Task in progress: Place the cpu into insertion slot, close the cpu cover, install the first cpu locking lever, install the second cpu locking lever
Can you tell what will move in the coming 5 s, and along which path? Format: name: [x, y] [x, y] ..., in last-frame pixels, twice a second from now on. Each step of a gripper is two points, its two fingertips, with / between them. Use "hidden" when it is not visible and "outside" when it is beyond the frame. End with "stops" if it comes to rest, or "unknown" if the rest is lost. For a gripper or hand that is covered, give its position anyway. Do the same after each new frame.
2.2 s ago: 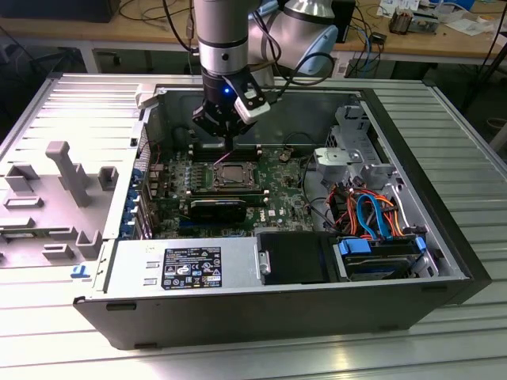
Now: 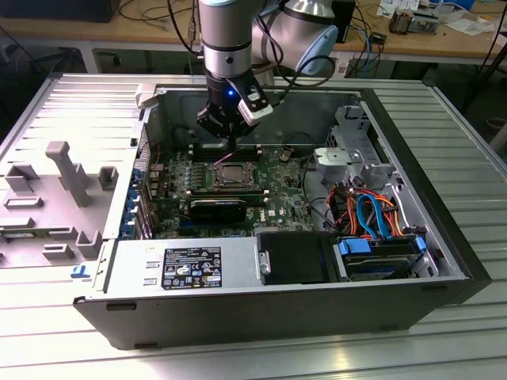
gripper: [232, 150]/[232, 150] [235, 150]/[235, 150] [237, 151]/[237, 151] [238, 152]/[238, 152] [239, 152]/[239, 152] [239, 152]/[239, 152] [239, 153]/[239, 153] [240, 154]/[239, 154] stops

